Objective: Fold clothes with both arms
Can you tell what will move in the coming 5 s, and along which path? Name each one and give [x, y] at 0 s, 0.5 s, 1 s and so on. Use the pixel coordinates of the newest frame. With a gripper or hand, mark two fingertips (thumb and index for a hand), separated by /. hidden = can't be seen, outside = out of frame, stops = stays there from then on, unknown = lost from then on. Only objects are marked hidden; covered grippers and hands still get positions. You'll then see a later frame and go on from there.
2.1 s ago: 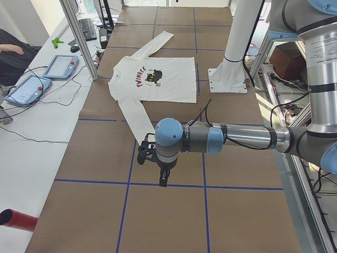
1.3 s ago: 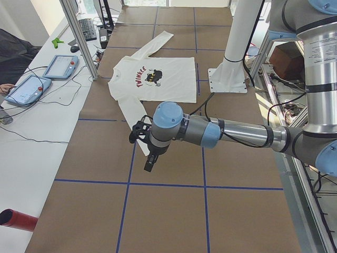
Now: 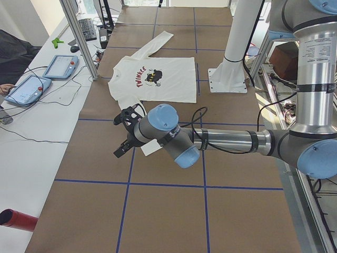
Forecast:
robot's right gripper: [160, 8]/[160, 5] [159, 23]/[161, 20] [162, 30]/[163, 27] [164, 32]/[164, 30] [164, 32]/[164, 32] [162, 31]/[162, 31] [157, 26]/[157, 26] [144, 25]/[144, 25] [129, 44]/[129, 44] [130, 65]/[130, 65] [130, 74]/[130, 73]

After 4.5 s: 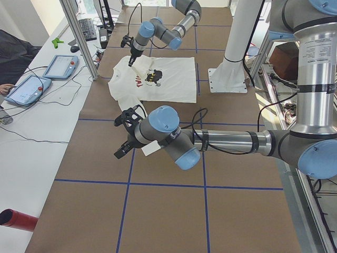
robot's left gripper: [118, 153]/[132, 140] [118, 154]/[133, 141] [119, 155]/[133, 141] [118, 156]/[133, 143] [123, 148]/[137, 136] [135, 141]/[147, 128] [149, 144]/[159, 133] [157, 149]/[166, 140] [158, 151]/[165, 144] stops
robot's right gripper: [130, 65]/[130, 65] [130, 73]/[130, 73] [128, 76]/[130, 74] [123, 67]/[129, 61] [124, 49]/[128, 42] [134, 32]/[135, 26] [147, 21]/[146, 15] [149, 19]/[148, 14] stops

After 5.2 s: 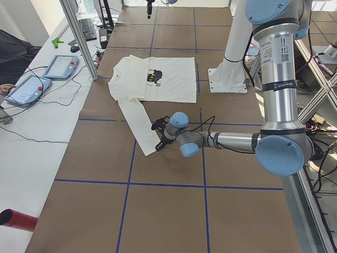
robot's left gripper: [158, 150]/[164, 145] [158, 148]/[163, 144] [160, 145]/[160, 145] [156, 141]/[156, 140] [154, 145]/[160, 141] [154, 149]/[163, 142] [155, 150]/[162, 144] [156, 149]/[161, 145] [158, 145]/[158, 145] [148, 133]/[148, 133] [128, 107]/[128, 107]
robot's right gripper: [149, 19]/[149, 14] [149, 19]/[149, 14] [149, 18]/[149, 13] [150, 19]/[149, 14] [150, 19]/[149, 14] [150, 19]/[149, 14] [150, 19]/[149, 14] [150, 19]/[149, 14] [150, 19]/[150, 14] [152, 19]/[151, 14] [155, 14]/[154, 8]

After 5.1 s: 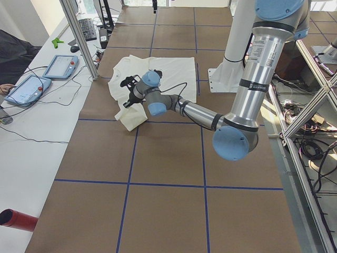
cream long-sleeved shirt: [150, 85] [150, 82] [151, 80] stops
robot's left gripper: [126, 104]/[126, 103] [117, 74]/[118, 74] [131, 53]/[131, 53] [145, 54]/[145, 54] [144, 56]/[148, 51] [137, 62]/[145, 55] [126, 79]/[136, 72] [123, 94]/[134, 87] [125, 99]/[136, 92] stops
robot's right gripper: [156, 13]/[154, 7] [158, 10]/[157, 4] [158, 10]/[157, 4] [158, 9]/[157, 3] [157, 9]/[156, 3] [151, 14]/[151, 8] [146, 34]/[147, 27] [147, 54]/[148, 47] [151, 68]/[151, 61] [151, 69]/[150, 64] [151, 70]/[150, 65]

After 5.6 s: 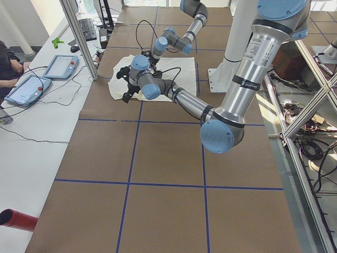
robot's right gripper: [151, 68]/[150, 67] [150, 68]/[150, 67] [150, 70]/[149, 65] [149, 70]/[148, 66] [148, 68]/[148, 68] [148, 66]/[148, 66] [150, 61]/[150, 61] [153, 59]/[152, 56] [151, 60]/[149, 52] [148, 62]/[147, 53] [146, 64]/[145, 55]

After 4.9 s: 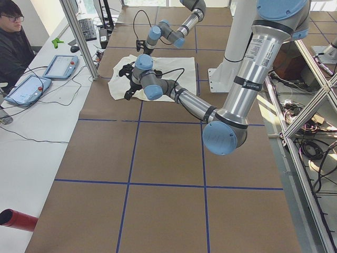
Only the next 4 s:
human hand on the left: outside outside outside outside [25, 41]/[31, 41] [28, 45]/[34, 46] [35, 45]/[40, 47] [42, 45]/[47, 47] [48, 46]/[54, 48]
human hand on the right: outside outside outside outside [31, 53]/[31, 59] [35, 53]/[35, 59] [37, 52]/[37, 57] [40, 50]/[39, 55] [43, 48]/[41, 53]
robot's left gripper: [128, 99]/[138, 90] [128, 98]/[138, 89] [128, 98]/[138, 89] [131, 96]/[140, 87] [152, 91]/[157, 80] [179, 93]/[180, 82] [191, 97]/[190, 91] [192, 101]/[191, 94] [192, 103]/[191, 97]
robot's right gripper: [146, 64]/[145, 55] [145, 63]/[144, 54] [142, 58]/[140, 49] [144, 54]/[144, 46] [161, 51]/[163, 46] [180, 53]/[182, 50] [184, 53]/[187, 51] stops

